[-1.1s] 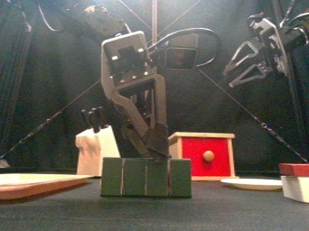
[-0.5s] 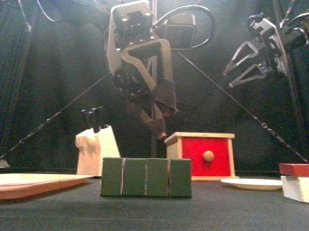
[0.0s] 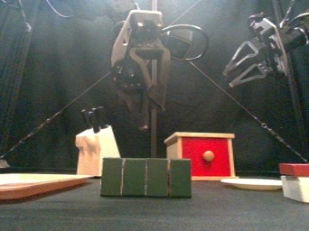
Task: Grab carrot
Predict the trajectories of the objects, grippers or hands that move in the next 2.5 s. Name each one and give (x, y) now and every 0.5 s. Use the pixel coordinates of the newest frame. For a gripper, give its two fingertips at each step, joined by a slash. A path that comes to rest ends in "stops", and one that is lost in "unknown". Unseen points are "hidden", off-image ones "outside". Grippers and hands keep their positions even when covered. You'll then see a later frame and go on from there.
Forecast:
left gripper: (161, 110)/(144, 129) (175, 138)/(147, 146) (180, 152)/(146, 159) (184, 166)/(145, 171) (183, 175)/(147, 179) (176, 177)/(153, 179)

